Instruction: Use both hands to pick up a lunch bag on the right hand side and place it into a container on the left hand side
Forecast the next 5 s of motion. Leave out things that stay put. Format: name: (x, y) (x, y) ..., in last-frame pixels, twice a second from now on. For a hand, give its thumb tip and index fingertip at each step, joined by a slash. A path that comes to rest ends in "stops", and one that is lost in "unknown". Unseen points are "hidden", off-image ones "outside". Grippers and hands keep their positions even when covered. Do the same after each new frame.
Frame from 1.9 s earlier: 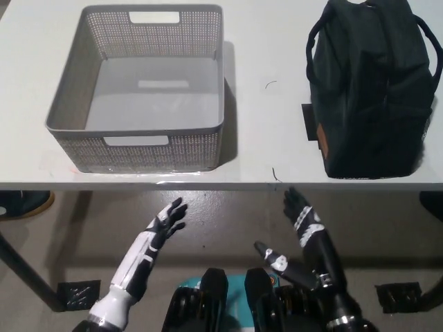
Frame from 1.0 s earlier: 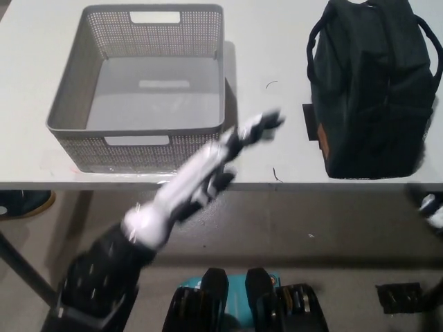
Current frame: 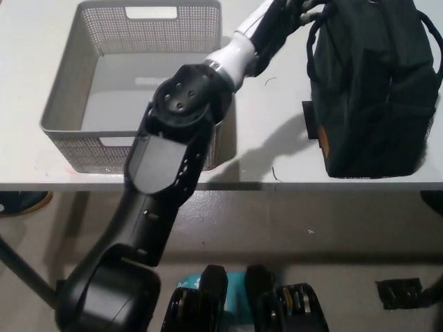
dark green lunch bag: (373, 85) (375, 84) (375, 84) (374, 84) (367, 83) (346, 80) (364, 85) (386, 89) (370, 68) (344, 39) (337, 16)
left hand: (291, 0)/(323, 0) (303, 0)/(328, 0) (264, 0)/(276, 0) (293, 12)/(299, 14) (312, 49)/(309, 58) (313, 64)/(306, 74) (334, 71)/(327, 79) (358, 64)/(355, 72) (334, 35)/(338, 40) (292, 6)/(304, 4) (278, 2)/(294, 1)
right hand: outside outside outside (435, 40)/(442, 16) (419, 44)/(432, 23) (394, 59)/(395, 33) (411, 62)/(416, 36) (432, 63)/(442, 33) (408, 34)/(425, 8) (377, 3)/(400, 0) outside

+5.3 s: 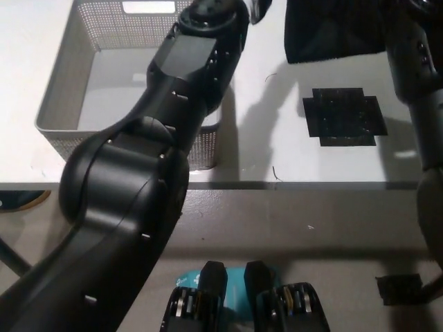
dark green lunch bag: (334, 3) (289, 1) hidden (129, 11) (132, 38) (148, 58) (156, 57) (149, 60) (151, 59) (154, 60) (154, 60)
left hand: (271, 0)/(288, 0) outside outside outside (62, 0)/(76, 3) (70, 0)/(81, 8) outside (0, 61)/(10, 48) (36, 138)/(60, 122) (86, 207)/(124, 183) (122, 235)/(154, 212)
right hand: outside outside outside outside outside (238, 34)/(257, 0) (332, 6)/(360, 0) (307, 59)/(336, 10) (296, 168)/(328, 107) (279, 240)/(310, 179) (266, 263)/(295, 206)

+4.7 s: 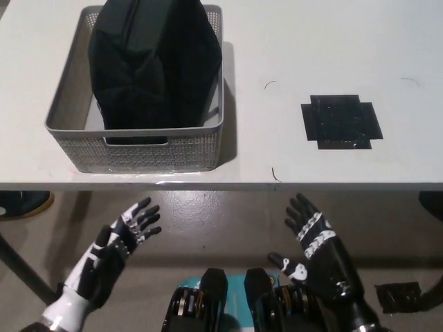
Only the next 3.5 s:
left hand: (107, 228)/(150, 199) (132, 239)/(157, 220) (125, 234)/(150, 214) (113, 239)/(139, 214) (105, 247)/(132, 219) (106, 251)/(133, 223) (106, 262)/(132, 234) (105, 275)/(131, 245)
right hand: (269, 256)/(299, 195) (264, 268)/(292, 214) (267, 267)/(297, 213) (273, 270)/(306, 215) (275, 275)/(311, 220) (273, 278)/(310, 223) (271, 279)/(306, 225) (269, 287)/(302, 230)

